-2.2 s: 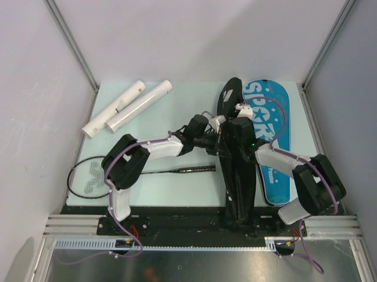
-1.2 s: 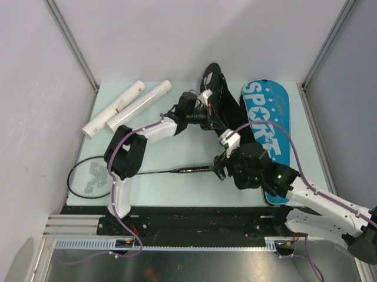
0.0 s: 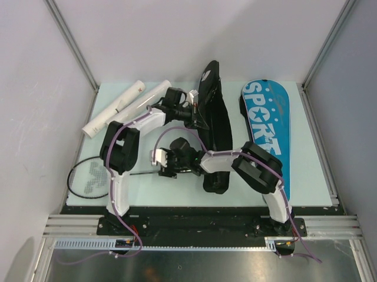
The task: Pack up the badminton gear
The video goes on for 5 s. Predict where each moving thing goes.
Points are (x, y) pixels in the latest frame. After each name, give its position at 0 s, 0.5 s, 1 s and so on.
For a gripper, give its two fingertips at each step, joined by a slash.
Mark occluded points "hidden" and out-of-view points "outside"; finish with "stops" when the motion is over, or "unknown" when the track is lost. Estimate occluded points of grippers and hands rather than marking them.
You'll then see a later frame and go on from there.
black Crossway racket bag: (214, 126) (203, 127) (204, 113) (206, 101) (205, 103) (203, 106) (198, 122) (193, 140) stops
black badminton racket with logo strings: (139, 174) (137, 173) (166, 170) (192, 167) (195, 171) (197, 175) stops
second black badminton racket: hidden hidden hidden (203, 118) (205, 121) (208, 125) (208, 131) (206, 135) (206, 135) (205, 135) (202, 134)
robot's left gripper: (208, 128)/(208, 128) (197, 129)/(197, 129) (200, 93)/(200, 93) (200, 84)/(200, 84) (196, 86)/(196, 86) (201, 97)/(201, 97) (202, 122)/(204, 121) (195, 129)/(206, 129) (209, 136)/(220, 137) (198, 144)/(211, 147) (191, 173)/(197, 173)
robot's right gripper: (163, 175)/(163, 161) (153, 171)/(153, 171) (185, 177)/(185, 177) (206, 168)/(206, 168) (212, 169)/(212, 169) (208, 181)/(210, 173) (209, 152)/(223, 140) (222, 136)/(236, 135) (226, 158)/(238, 158) (223, 162)/(226, 162) (222, 156)/(223, 155)

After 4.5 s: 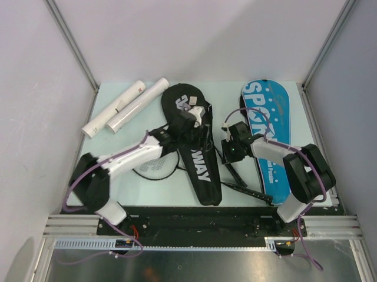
black Crossway racket bag: (193, 140) (192, 138) (190, 136) (189, 135) stops
second black badminton racket: (206, 135) (202, 135) (199, 134) (197, 134) stops
robot's left gripper: (198, 144)/(211, 146) (191, 173)/(197, 173) (194, 174)/(197, 174) (189, 181)/(192, 181) (192, 186)/(192, 186) (193, 176)/(198, 177) (198, 170)/(202, 171) (194, 165)/(201, 167) (192, 167)/(197, 168) (195, 167)/(195, 167) (198, 162)/(198, 162)
robot's right gripper: (223, 163)/(227, 162) (222, 156)/(223, 155) (208, 160)/(210, 160) (210, 158)/(212, 158) (201, 159)/(203, 160) (202, 164)/(208, 164) (204, 172)/(208, 172) (203, 173)/(205, 172) (203, 173)/(205, 173) (201, 172)/(203, 173) (199, 166)/(201, 167)

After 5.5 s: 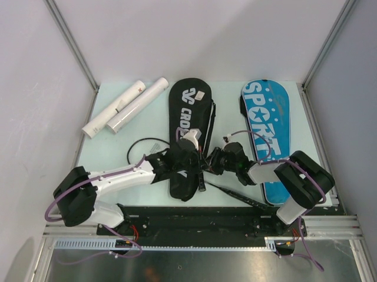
robot's left gripper: (208, 166)/(208, 166) (179, 169)/(191, 167) (169, 184)/(180, 181) (179, 186)/(179, 186) (183, 181)/(183, 181) (183, 181)/(183, 181) (184, 183)/(184, 183) (184, 181)/(190, 182) (189, 158)/(200, 157) (191, 146)/(204, 147) (197, 145)/(197, 145)
robot's right gripper: (198, 165)/(201, 166) (198, 164)/(200, 166) (198, 165)/(200, 166) (195, 166)/(198, 167) (195, 165)/(198, 166) (197, 165)/(200, 165) (190, 162)/(192, 163) (196, 161)/(198, 162) (198, 160)/(200, 161) stops

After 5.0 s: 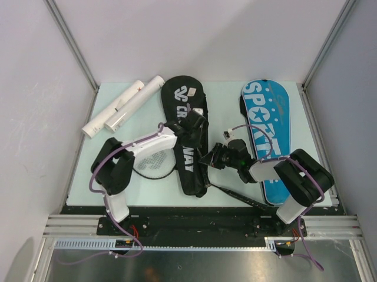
black Crossway racket bag: (187, 130) (188, 131) (198, 138) (196, 127) (187, 133) (180, 144) (178, 147) (178, 147) (178, 147) (179, 146) (189, 135)
second black badminton racket: (193, 131) (194, 131) (201, 139) (198, 130) (195, 130) (191, 142) (190, 145) (190, 145) (190, 145) (190, 145) (198, 136)
robot's left gripper: (197, 146)/(197, 146) (200, 144)/(200, 144) (205, 149)/(205, 149) (203, 154)/(203, 154) (196, 153)/(197, 153) (193, 165)/(193, 165) (193, 160)/(195, 160) (185, 166)/(187, 166) (183, 171)/(185, 171) (183, 171)/(186, 171) (186, 167)/(198, 168)
robot's right gripper: (200, 159)/(203, 160) (200, 159)/(203, 160) (195, 159)/(200, 159) (196, 155)/(196, 155) (202, 148)/(202, 148) (201, 143)/(201, 143) (205, 146)/(205, 147) (197, 154)/(197, 154) (192, 156)/(194, 156) (186, 156)/(186, 156) (195, 144)/(195, 144)

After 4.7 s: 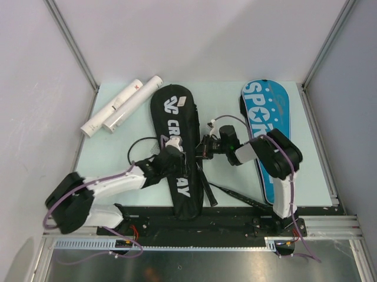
black Crossway racket bag: (180, 146) (196, 127) (203, 129) (216, 128) (216, 136) (211, 137) (205, 130) (201, 125) (199, 125) (196, 122) (194, 118)
black badminton racket with logo strings: (196, 175) (196, 175) (196, 175) (196, 175) (196, 175) (196, 175) (196, 175) (196, 175) (194, 174) (199, 181) (207, 177)
second black badminton racket: (190, 145) (204, 129) (208, 132) (218, 129) hidden hidden hidden hidden hidden hidden hidden
robot's left gripper: (181, 170)/(190, 170) (189, 172)/(200, 174) (190, 170)/(197, 172) (201, 168)/(201, 168) (212, 162)/(212, 162) (199, 161)/(199, 161) (190, 142)/(190, 142) (185, 140)/(185, 140) (181, 138)/(181, 138) (177, 127)/(177, 127) (172, 120)/(172, 120)
robot's right gripper: (189, 155)/(189, 155) (199, 141)/(199, 141) (203, 141)/(203, 141) (213, 138)/(213, 138) (210, 137)/(210, 138) (208, 144)/(220, 144) (215, 167)/(224, 162) (200, 185)/(206, 175) (197, 176)/(197, 176) (202, 180)/(202, 180) (215, 177)/(215, 177)

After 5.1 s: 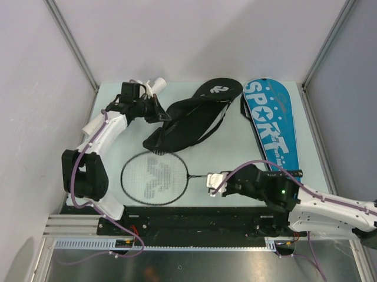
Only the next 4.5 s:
black Crossway racket bag: (194, 118) (194, 119) (196, 120) (197, 120) (200, 121) (207, 123) (208, 124) (208, 126) stops
black badminton racket with logo strings: (207, 176) (232, 130) (234, 153) (234, 168) (233, 169) (231, 162) (232, 165) (232, 167) (235, 164) (237, 161)
robot's left gripper: (170, 119)/(170, 119) (172, 120)/(172, 120) (174, 123)/(174, 123) (176, 123)/(176, 123) (180, 125)/(180, 125) (190, 132)/(190, 132) (192, 135)/(192, 135) (193, 136)/(193, 136) (195, 138)/(195, 138) (195, 139)/(195, 139)
robot's right gripper: (218, 175)/(218, 175) (241, 144)/(241, 144) (235, 138)/(235, 138) (236, 173)/(236, 173) (232, 167)/(232, 167) (232, 161)/(232, 161) (226, 159)/(230, 160) (221, 159)/(228, 162) (222, 161)/(222, 161) (232, 157)/(232, 157)

